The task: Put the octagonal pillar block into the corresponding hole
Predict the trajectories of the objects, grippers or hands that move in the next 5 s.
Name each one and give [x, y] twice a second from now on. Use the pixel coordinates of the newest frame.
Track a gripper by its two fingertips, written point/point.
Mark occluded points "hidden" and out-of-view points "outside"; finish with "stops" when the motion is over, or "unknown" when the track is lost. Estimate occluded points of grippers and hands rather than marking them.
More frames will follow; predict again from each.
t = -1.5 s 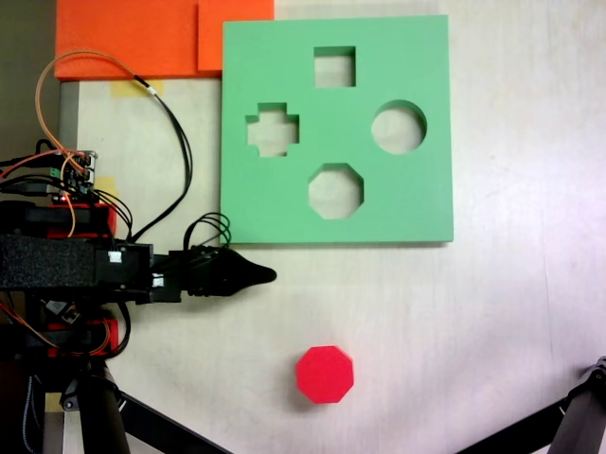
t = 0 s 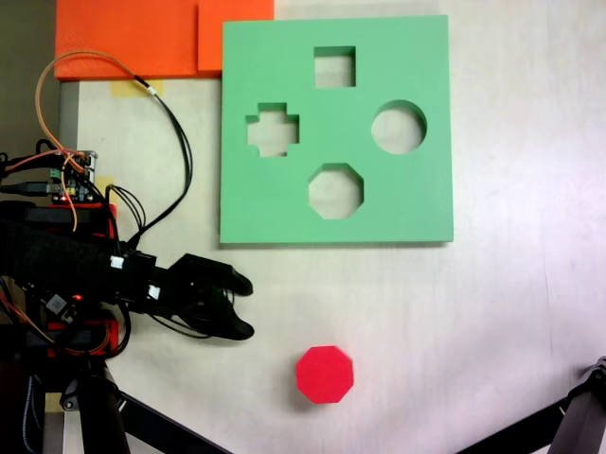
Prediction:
red octagonal block: [325, 374] [325, 374] [325, 374] [325, 374] [325, 374] [325, 374] [325, 374] [327, 372] [323, 359] [331, 275] [323, 207]
gripper: [256, 316]/[230, 293] [249, 320]/[218, 289] [310, 355]/[242, 288] [341, 386]/[272, 308] [338, 389]/[275, 314] [342, 390]/[280, 318] [337, 375]/[288, 321] [327, 369]/[283, 320] [327, 360]/[283, 312] [336, 285]/[280, 245] [337, 229]/[278, 196]

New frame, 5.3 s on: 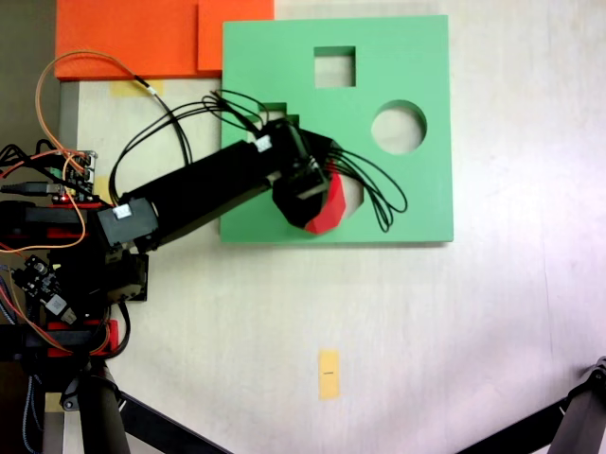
red octagonal block: [315, 202] [313, 201] [322, 194] [331, 187] stops
gripper: [336, 223]/[278, 192] [335, 223]/[278, 190] [349, 212]/[290, 184] [349, 200]/[288, 178] [349, 198]/[288, 178] [353, 202]/[294, 182] [384, 205]/[288, 173] [353, 186]/[244, 178] [275, 221]/[219, 221] [284, 266]/[234, 264] [268, 264]/[226, 268]

